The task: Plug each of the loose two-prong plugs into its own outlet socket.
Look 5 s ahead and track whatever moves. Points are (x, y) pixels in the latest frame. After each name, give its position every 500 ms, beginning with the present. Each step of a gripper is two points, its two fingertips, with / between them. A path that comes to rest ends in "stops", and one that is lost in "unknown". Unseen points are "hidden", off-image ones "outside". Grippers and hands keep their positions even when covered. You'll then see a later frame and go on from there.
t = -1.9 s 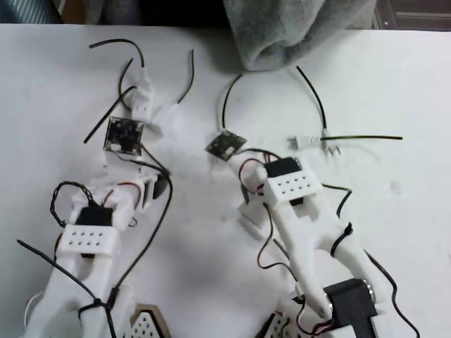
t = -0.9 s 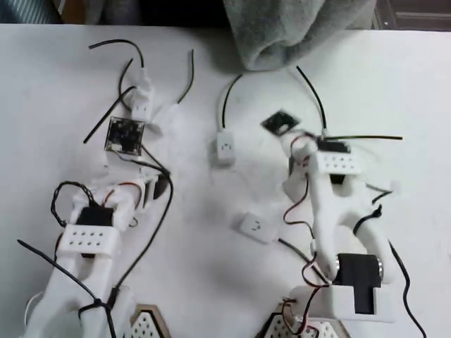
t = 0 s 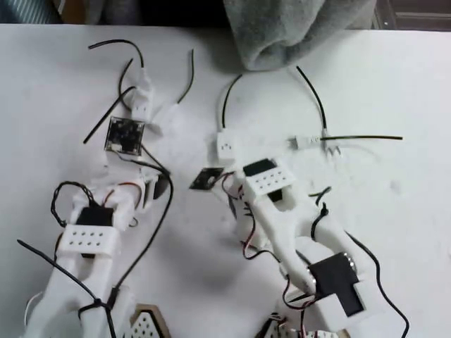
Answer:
white outlet socket with black cord: (261, 230) (270, 217) (291, 203) (298, 203) (297, 203) (296, 202) (299, 201) (303, 201) (284, 209) (265, 217) (278, 212)
right gripper: (242, 227)/(261, 215) (258, 217)/(276, 206) (288, 197)/(307, 191) (300, 194)/(319, 190) (285, 197)/(307, 192) (286, 197)/(308, 193) (285, 197)/(307, 192) (284, 187)/(307, 182) (267, 199)/(289, 191) (250, 210)/(272, 200) (261, 202)/(282, 194)

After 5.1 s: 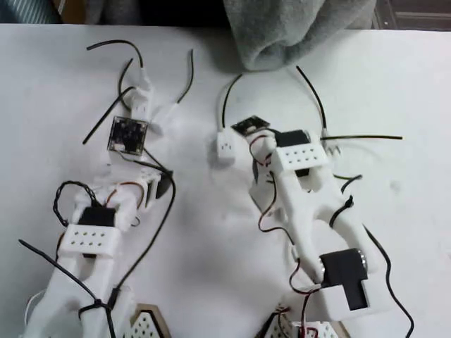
white outlet socket with black cord: (282, 210) (286, 206) (268, 199) (253, 195) (238, 192) (223, 189) stops
white plug with straighter black cord: (309, 142) (309, 142) (309, 142) (309, 142) (309, 142) (309, 142) (309, 142) (308, 142) (306, 142) (295, 135) (278, 126)
white plug with curved black cord: (328, 140) (328, 140) (328, 140) (328, 140) (328, 140) (328, 140) (329, 141) (330, 141) (330, 141) (315, 139) (286, 137)
right gripper: (264, 199)/(285, 192) (274, 203)/(295, 196) (256, 194)/(277, 188) (257, 177)/(277, 171) (258, 161)/(276, 154) (259, 145)/(276, 137) (291, 140)/(309, 137) (316, 136)/(335, 137) (316, 137)/(332, 138) (310, 130)/(324, 131) (293, 112)/(307, 110)

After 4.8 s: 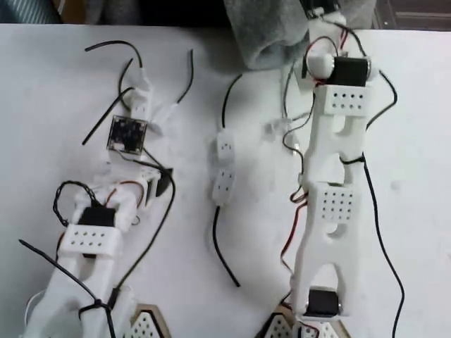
white plug with straighter black cord: (281, 125) (273, 128) (273, 128) (273, 128) (273, 128) (272, 127) (272, 127) (272, 133) (272, 140) (272, 147) (277, 150)
white plug with curved black cord: (292, 137) (277, 137) (276, 138) (276, 138) (276, 138) (276, 138) (276, 138) (275, 139) (275, 140) (274, 142) (281, 141)
left gripper: (147, 173)/(168, 173) (134, 170)/(154, 170) (25, 193)/(42, 180) (0, 234)/(6, 220) (40, 222)/(56, 209) (42, 222)/(57, 210) (42, 222)/(57, 210) (43, 221)/(58, 210) stops
right gripper: (302, 120)/(315, 118) (279, 101)/(295, 97) (161, 134)/(175, 124) (173, 139)/(187, 130) (288, 127)/(305, 125) (261, 132)/(280, 130) (264, 137)/(280, 125) (267, 144)/(281, 129) (265, 148)/(280, 134) (264, 151)/(278, 139) (274, 155)/(285, 142)

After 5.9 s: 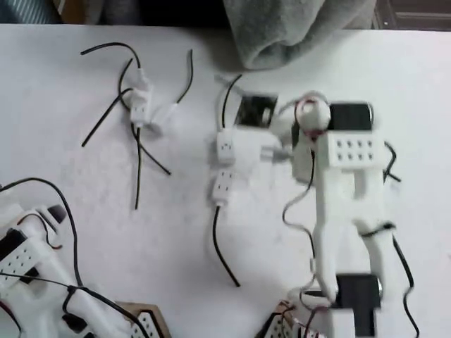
white plug with straighter black cord: (285, 154) (285, 181) (285, 208) (288, 203) (287, 199) (290, 196) (264, 175) (181, 186) (158, 194) stops
white plug with curved black cord: (292, 140) (296, 181) (299, 222) (300, 226) stops
left gripper: (46, 220)/(62, 209) (46, 220)/(62, 209) (46, 220)/(62, 209) (46, 220)/(62, 209) (46, 220)/(62, 209) (46, 220)/(62, 209) (46, 220)/(62, 209) (29, 224)/(45, 212) (25, 225)/(40, 213) (46, 215)/(62, 204) (87, 203)/(107, 197)
right gripper: (294, 162)/(297, 146) (292, 189)/(297, 173) (291, 215)/(297, 199) (288, 210)/(292, 194) (284, 205)/(290, 188) (286, 201)/(292, 184) (258, 178)/(272, 168) (174, 192)/(190, 182) (148, 200)/(168, 188) (143, 182)/(164, 169) (198, 173)/(219, 164)

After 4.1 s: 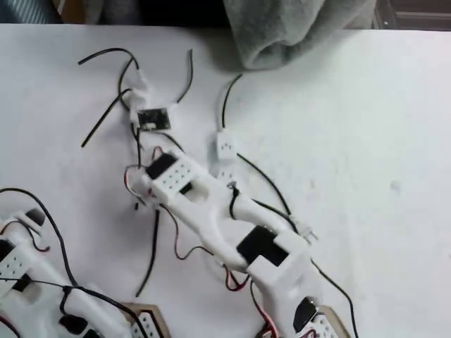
white plug with straighter black cord: (157, 195) (157, 195) (157, 195) (157, 195) (157, 195) (158, 195) (161, 195) (163, 194) (165, 194) (164, 173) (162, 139)
left gripper: (25, 225)/(40, 213) (51, 213)/(68, 201) (96, 201)/(117, 196) (135, 192)/(159, 193) (148, 195)/(173, 198) (148, 192)/(173, 195) (153, 192)/(173, 195) (156, 190)/(174, 193) (159, 188)/(175, 190) (157, 170)/(175, 171) (153, 142)/(174, 141)
right gripper: (147, 201)/(168, 189) (142, 177)/(163, 164) (212, 172)/(233, 164) (268, 168)/(289, 164) (267, 170)/(288, 168) stops

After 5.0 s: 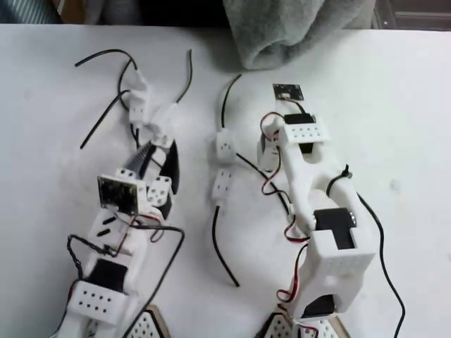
white plug with straighter black cord: (162, 139) (191, 150) (198, 152) (199, 152) (197, 152) (193, 152) (185, 145) (189, 146) (217, 145) (230, 161) (227, 175)
left gripper: (153, 142)/(174, 141) (183, 147)/(205, 153) (191, 148)/(211, 155) (193, 147)/(211, 154) (191, 149)/(207, 156) (184, 153)/(200, 158) (176, 145)/(194, 149) (184, 142)/(201, 148) (211, 143)/(228, 150) (225, 160)/(241, 168) (220, 171)/(235, 180)
right gripper: (266, 170)/(287, 168) (270, 136)/(291, 134) (245, 134)/(264, 131) (212, 142)/(230, 136) (235, 150)/(253, 146) (295, 160)/(313, 158) (316, 200)/(333, 202) (330, 210)/(345, 214) (336, 210)/(351, 215) (341, 210)/(356, 217) (342, 210)/(357, 217)

